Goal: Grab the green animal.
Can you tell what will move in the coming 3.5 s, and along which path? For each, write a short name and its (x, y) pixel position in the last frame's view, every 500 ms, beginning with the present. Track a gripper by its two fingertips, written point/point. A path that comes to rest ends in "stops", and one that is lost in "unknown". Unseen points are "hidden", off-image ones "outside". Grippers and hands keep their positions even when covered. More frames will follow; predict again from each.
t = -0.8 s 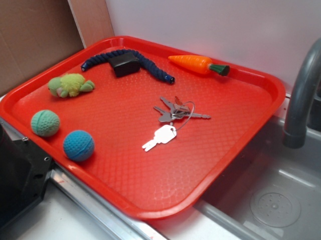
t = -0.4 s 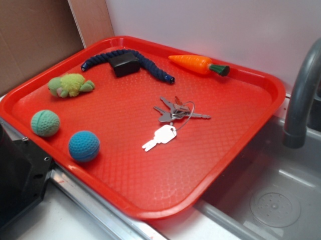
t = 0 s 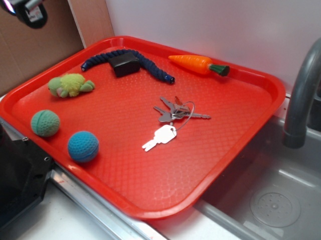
green plush turtle: (70, 86) (70, 86) (70, 86) (70, 86) (70, 88) (88, 67) (99, 40) (84, 14)
robot's right gripper: (22, 10)/(41, 19) (58, 33)/(58, 49) (71, 69)/(69, 85) (74, 87)/(74, 102) (74, 88)/(76, 100) (101, 63)/(113, 76) (101, 39)/(123, 48) (85, 14)/(111, 15)

